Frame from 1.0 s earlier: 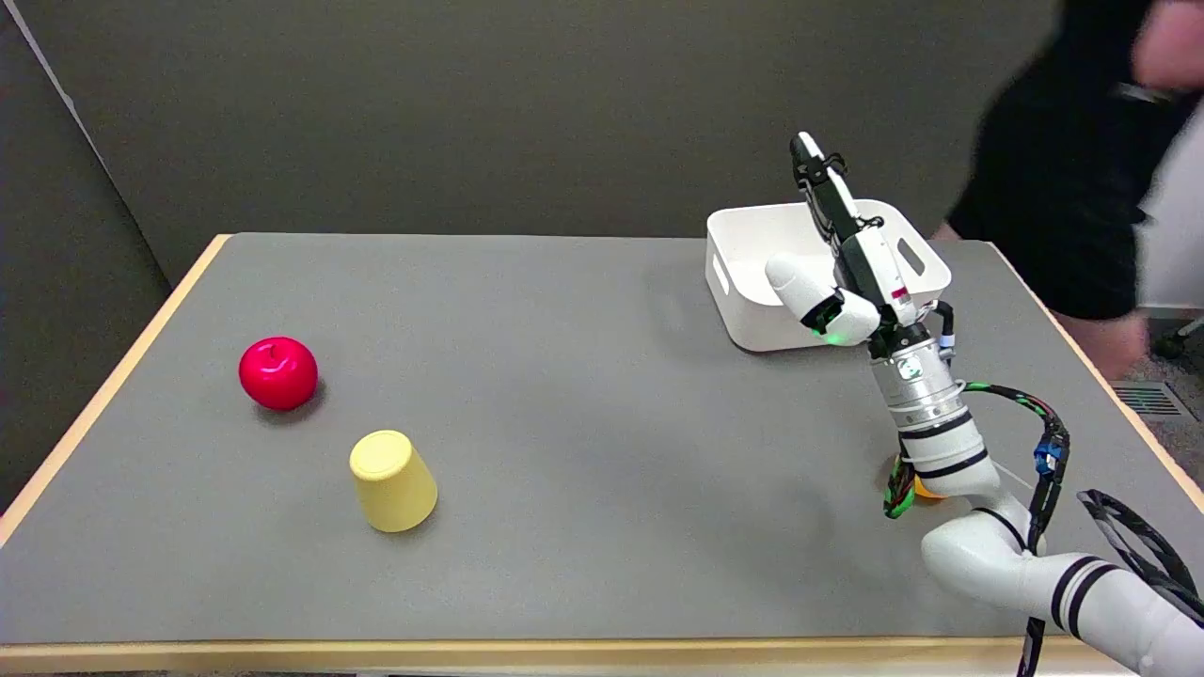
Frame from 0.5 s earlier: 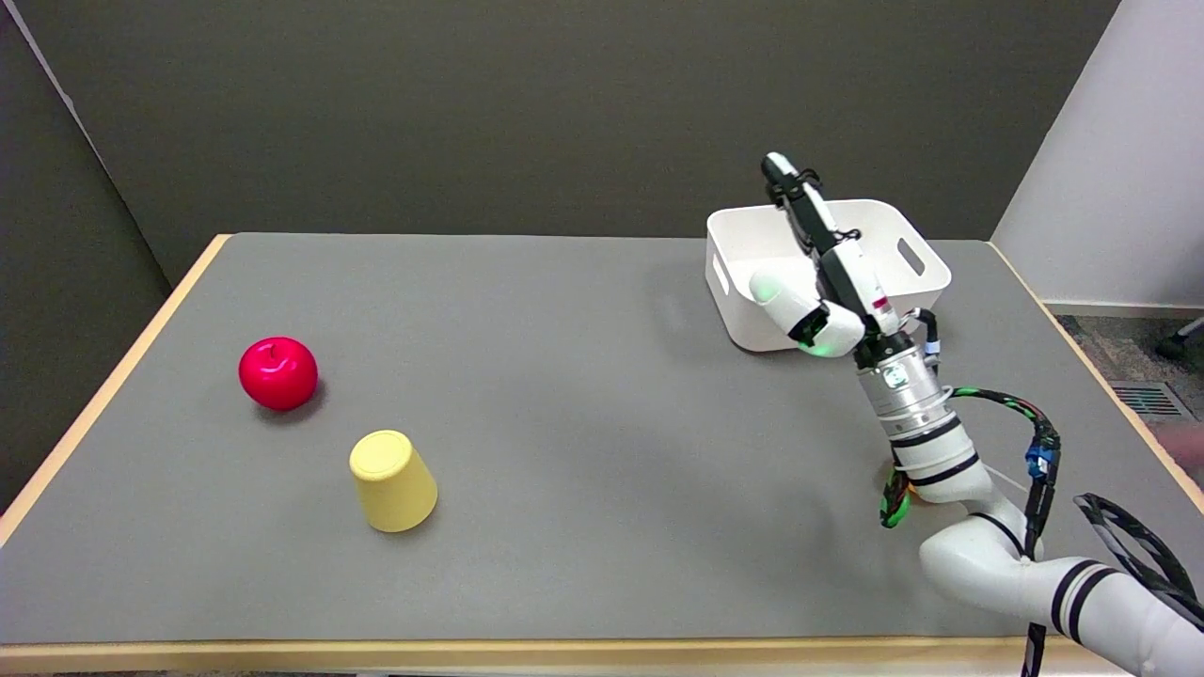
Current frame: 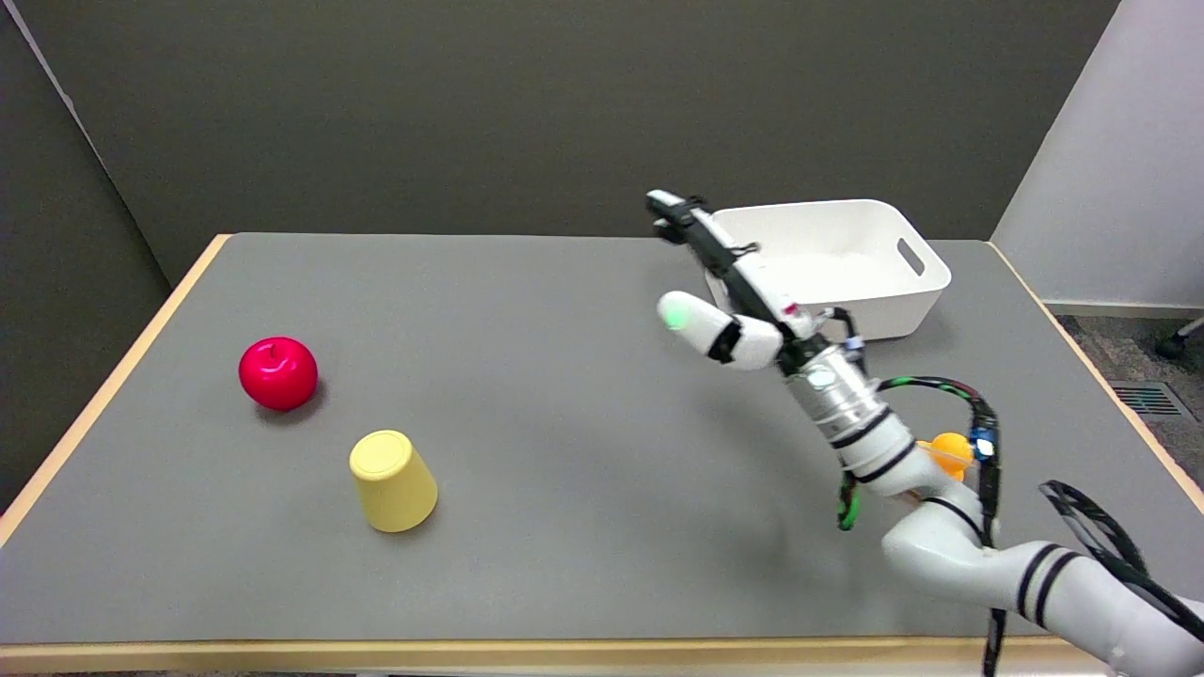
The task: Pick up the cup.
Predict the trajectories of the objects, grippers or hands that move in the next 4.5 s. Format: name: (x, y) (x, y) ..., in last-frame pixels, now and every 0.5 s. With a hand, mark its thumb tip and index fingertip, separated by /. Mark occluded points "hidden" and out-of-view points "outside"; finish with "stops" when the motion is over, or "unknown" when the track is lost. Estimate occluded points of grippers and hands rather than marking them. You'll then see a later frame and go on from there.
white five-fingered robot hand: (666, 303)/(653, 194) (530, 357)/(525, 250) (448, 387)/(446, 314) (404, 418)/(404, 352) (380, 442)/(386, 374) (348, 481)/(335, 393) (339, 492)/(319, 396) (347, 498)/(323, 406) (366, 501)/(340, 421) (386, 504)/(357, 436)

